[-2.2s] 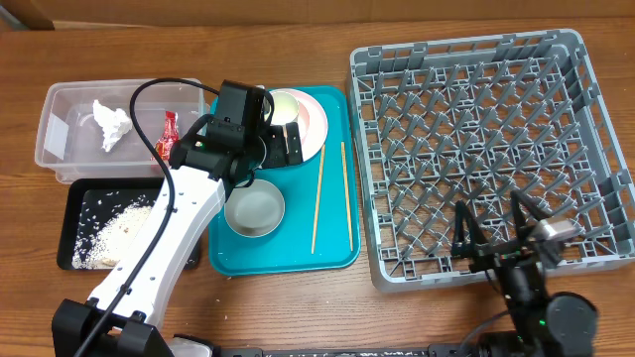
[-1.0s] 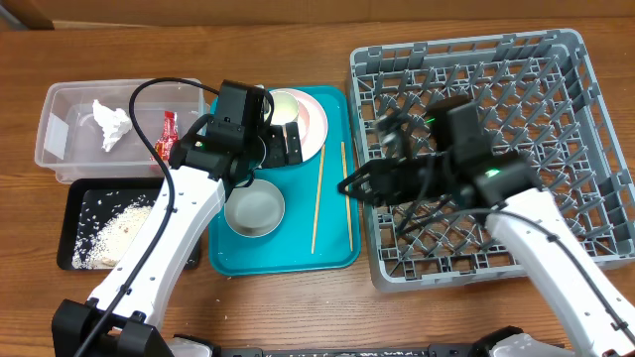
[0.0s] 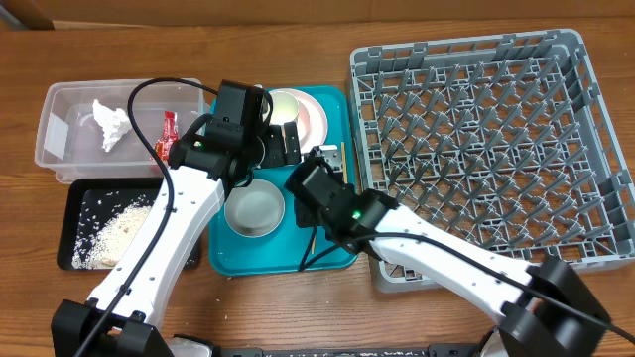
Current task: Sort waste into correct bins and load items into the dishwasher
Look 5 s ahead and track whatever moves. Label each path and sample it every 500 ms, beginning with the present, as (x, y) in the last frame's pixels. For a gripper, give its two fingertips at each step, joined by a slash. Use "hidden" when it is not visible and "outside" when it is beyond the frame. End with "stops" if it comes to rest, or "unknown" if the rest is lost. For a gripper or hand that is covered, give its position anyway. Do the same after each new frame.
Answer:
robot's left gripper: (247, 149)/(295, 141) (248, 149)/(295, 141) (247, 148)/(295, 140) (246, 148)/(294, 140) (246, 148)/(294, 140) (246, 147)/(294, 139) (237, 128)/(286, 123) (186, 68)/(246, 73) (180, 68)/(240, 74) stops
robot's right gripper: (301, 197)/(320, 195) (302, 195)/(323, 193) (304, 189)/(325, 189) (313, 191)/(334, 193) (315, 192)/(327, 194) (314, 193)/(326, 195) (314, 193)/(326, 195) (307, 191)/(331, 194) (303, 190)/(329, 194) (308, 195)/(318, 197) (313, 195)/(316, 195)

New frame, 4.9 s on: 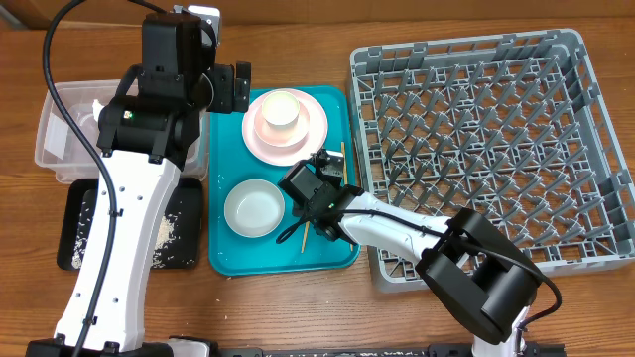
wooden chopstick: (313, 198) (316, 189) hidden (410, 176) (411, 177) stops
robot's right gripper: (313, 195)/(315, 195) (318, 188)/(318, 188) (349, 166)/(349, 166) (410, 156)/(412, 156) (404, 159)/(421, 157) (334, 169)/(376, 163) (310, 176)/(333, 171) (304, 190)/(325, 188) (316, 186)/(338, 186) (326, 183)/(347, 185) (319, 179)/(349, 183)

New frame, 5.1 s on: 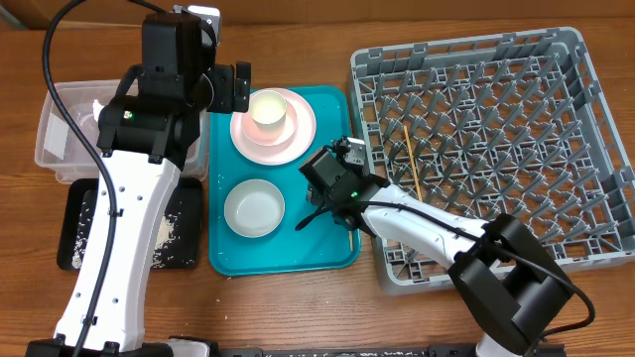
wooden chopstick: (346, 196) (346, 196) (332, 196) (330, 195) (329, 195) (327, 195) (327, 194) stops
robot's right gripper: (320, 181)/(351, 186) (330, 181)/(351, 184) (323, 185)/(344, 189) (322, 187)/(337, 190) (320, 185)/(335, 186) (325, 183)/(333, 184) (325, 182)/(332, 183) (319, 183)/(331, 183) (302, 180)/(346, 181) (315, 173)/(332, 173) (320, 180)/(331, 179)

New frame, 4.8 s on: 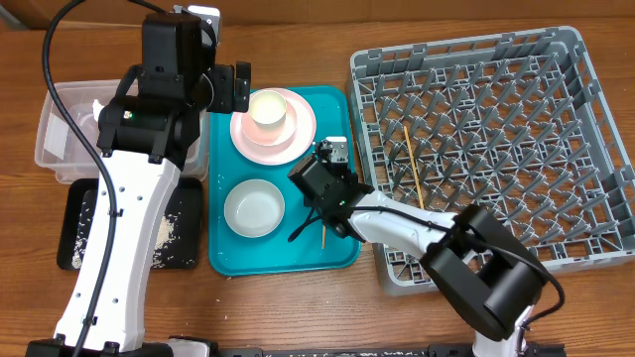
wooden chopstick: (326, 194) (330, 182) (333, 170) (373, 167) (407, 179) hidden hidden hidden hidden hidden hidden
robot's right gripper: (318, 176)/(334, 176) (323, 180)/(327, 180) (331, 161)/(331, 161) (389, 147)/(390, 147) (411, 148)/(422, 145) (373, 163)/(391, 157) (368, 182)/(385, 177) (370, 186)/(387, 184) (372, 196)/(381, 196) (370, 191)/(376, 192) (369, 189)/(374, 190)

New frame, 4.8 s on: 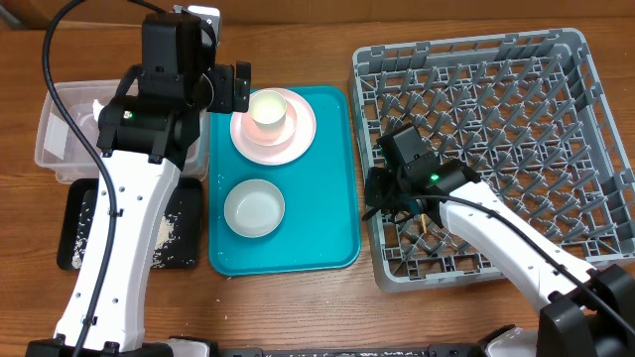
robot's right gripper: (370, 191)/(375, 191) (367, 189)/(371, 190) (354, 192)/(369, 193) (322, 178)/(362, 178) (306, 187)/(347, 186) (306, 187)/(347, 185) (306, 187)/(347, 186) (309, 183)/(351, 182) (314, 170)/(342, 169) (296, 165)/(319, 165) (274, 155)/(293, 154)

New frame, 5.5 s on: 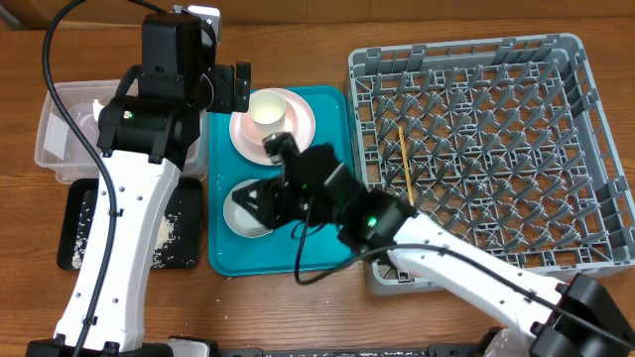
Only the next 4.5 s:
robot's right gripper: (235, 196)/(240, 194) (236, 211)/(236, 211) (224, 216)/(265, 200) (233, 218)/(276, 205) (233, 229)/(276, 214) (231, 237)/(268, 219) (232, 222)/(270, 206) (232, 227)/(268, 207) (214, 251)/(234, 227) (226, 245)/(238, 226)

